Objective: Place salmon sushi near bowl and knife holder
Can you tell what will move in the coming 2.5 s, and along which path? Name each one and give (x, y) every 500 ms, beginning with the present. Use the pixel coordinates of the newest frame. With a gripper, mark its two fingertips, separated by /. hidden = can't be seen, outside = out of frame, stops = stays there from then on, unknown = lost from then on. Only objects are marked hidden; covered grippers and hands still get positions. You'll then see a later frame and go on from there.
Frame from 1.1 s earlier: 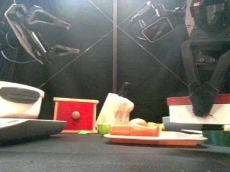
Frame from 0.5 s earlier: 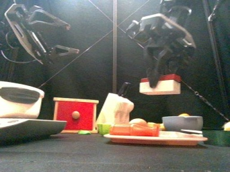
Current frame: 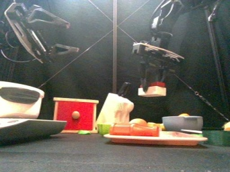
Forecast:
toy salmon sushi: (152, 89) (152, 99) (151, 108) (151, 114) (153, 116) (154, 118)
left gripper: (69, 25)/(78, 50) (69, 25)/(78, 50) (69, 25)/(78, 50) (68, 25)/(78, 50) (66, 23)/(76, 48) (63, 22)/(74, 46)
right gripper: (145, 92)/(158, 89) (145, 101)/(158, 99) (144, 109)/(159, 108) (144, 115)/(159, 115) (144, 118)/(160, 116) (144, 120)/(161, 118)

